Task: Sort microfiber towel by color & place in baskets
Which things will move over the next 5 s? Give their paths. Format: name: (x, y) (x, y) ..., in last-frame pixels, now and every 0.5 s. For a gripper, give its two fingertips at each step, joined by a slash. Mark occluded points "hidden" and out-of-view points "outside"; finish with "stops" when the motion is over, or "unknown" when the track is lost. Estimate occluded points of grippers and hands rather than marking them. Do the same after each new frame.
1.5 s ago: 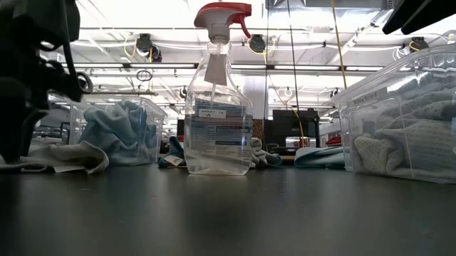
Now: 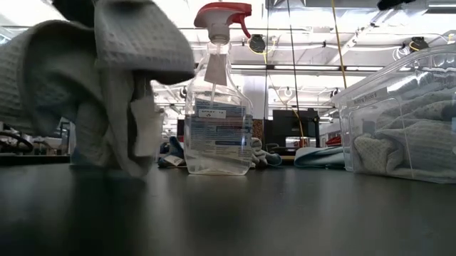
gray waffle towel: (96, 87) (153, 56) (210, 25) (274, 12) (291, 10) (308, 16) (339, 21) (369, 26) (394, 34) (408, 46) (413, 62)
left gripper: (93, 27)/(98, 24) outside outside outside outside outside outside outside (250, 37)/(254, 31) (225, 51)/(234, 46) (183, 73)/(199, 73)
right gripper: (378, 8)/(383, 10) outside outside outside outside outside outside outside (423, 16)/(429, 18) (423, 25)/(429, 28) (422, 41)/(428, 44)

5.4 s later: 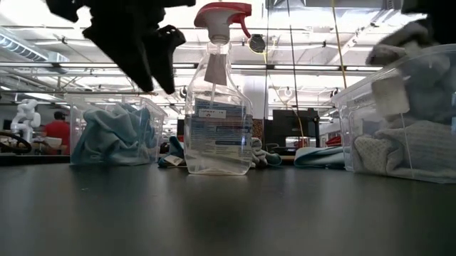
gray waffle towel: (418, 75) (414, 87) (412, 97) (414, 100) (418, 97) stops
blue microfiber towel: (180, 154) (180, 154) (180, 154) (180, 154) (180, 154) (180, 154) (180, 154) (179, 155) (178, 144) (170, 118) (156, 87)
left gripper: (149, 92)/(172, 94) (153, 99)/(170, 95) (165, 91)/(177, 88) (175, 88)/(183, 86) (181, 92)/(188, 90) (185, 98)/(191, 96) (185, 120)/(194, 118) (185, 144)/(192, 142) (186, 122)/(190, 120) outside outside
right gripper: (422, 54)/(427, 57) (414, 79)/(421, 82) (407, 97)/(415, 99) (407, 99)/(419, 101) (407, 84)/(424, 86) (402, 60)/(419, 63) (399, 46)/(408, 50) (397, 45)/(405, 49) (395, 45)/(403, 48) stops

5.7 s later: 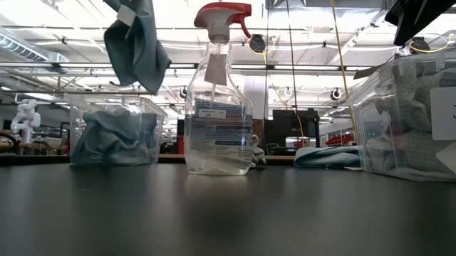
blue microfiber towel: (136, 43) (135, 55) (135, 67) (129, 86) (126, 104) (126, 121) (126, 131) stops
left gripper: outside outside (141, 14)/(145, 12) (131, 40)/(134, 39) (127, 67)/(130, 65) (123, 97)/(127, 95) (118, 116)/(124, 114) (120, 106)/(128, 104) (134, 73)/(141, 70) (139, 46)/(153, 40) (134, 35)/(160, 28)
right gripper: (394, 43)/(399, 46) (393, 41)/(398, 45) (392, 40)/(396, 44) (392, 38)/(397, 41) (396, 34)/(400, 38) (398, 32)/(403, 36) (399, 32)/(403, 36) (398, 31)/(402, 34) (387, 24)/(391, 27) outside outside

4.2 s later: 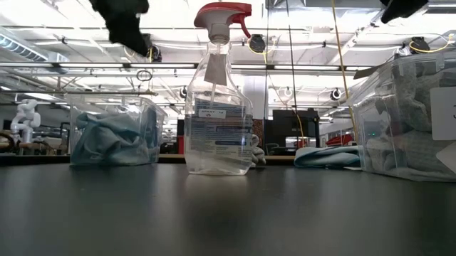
gray microfiber towel: (244, 151) (244, 151) (244, 151) (244, 151) (244, 152) (244, 152) (244, 153) (241, 151) (245, 129) (274, 83) (322, 49)
left gripper: (142, 57)/(147, 53) (137, 38)/(157, 32) (133, 43)/(157, 36) (124, 58)/(149, 50) (127, 66)/(149, 59) (139, 72)/(154, 65) (152, 78)/(159, 71) (158, 78)/(163, 71) (160, 78)/(164, 71) (162, 79)/(166, 72) (164, 77)/(169, 71)
right gripper: (380, 20)/(385, 23) outside (315, 6)/(318, 9) (278, 32)/(282, 37) (262, 67)/(266, 71) (254, 101)/(260, 105) (246, 136)/(253, 139) (241, 138)/(247, 141) (249, 93)/(252, 96) (261, 39)/(264, 43) outside

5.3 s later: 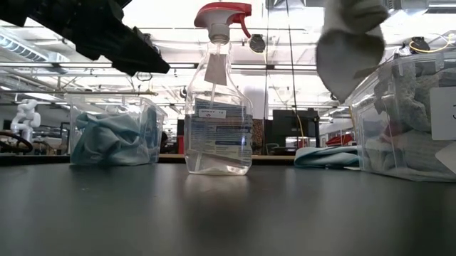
gray waffle towel: (418, 95) (418, 95) (418, 97) (418, 100) (419, 102) stops
gray microfiber towel: (352, 39) (382, 47) (392, 60) (394, 74) (400, 78) (407, 80) (413, 81) stops
left gripper: (166, 73)/(170, 68) (168, 74)/(171, 68) (173, 75)/(177, 68) stops
right gripper: outside outside (390, 27)/(395, 31) (398, 58)/(404, 61) (397, 72)/(404, 75) (392, 81)/(401, 84) (384, 82)/(394, 85) (364, 53)/(368, 54) (338, 78)/(343, 79) (315, 107)/(320, 107) (318, 146)/(326, 143)

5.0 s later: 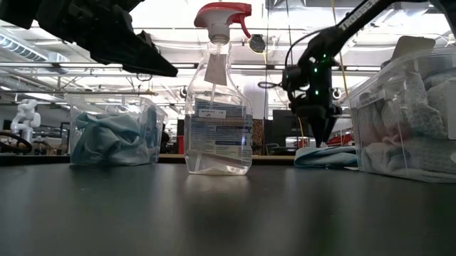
blue microfiber towel: (332, 157) (331, 159) (330, 151) (328, 142) (313, 109) (293, 68) (278, 31) (276, 10) (271, 8) (267, 6) (239, 4)
left gripper: (175, 77)/(178, 70) (174, 79)/(177, 72) (179, 66)/(183, 60) (185, 54)/(188, 48) outside outside outside outside outside outside outside
right gripper: (318, 146)/(326, 143) (323, 160)/(328, 159) (320, 144)/(324, 143) (316, 127)/(320, 127) (310, 71)/(313, 73) (306, 32)/(309, 35) outside outside outside outside outside

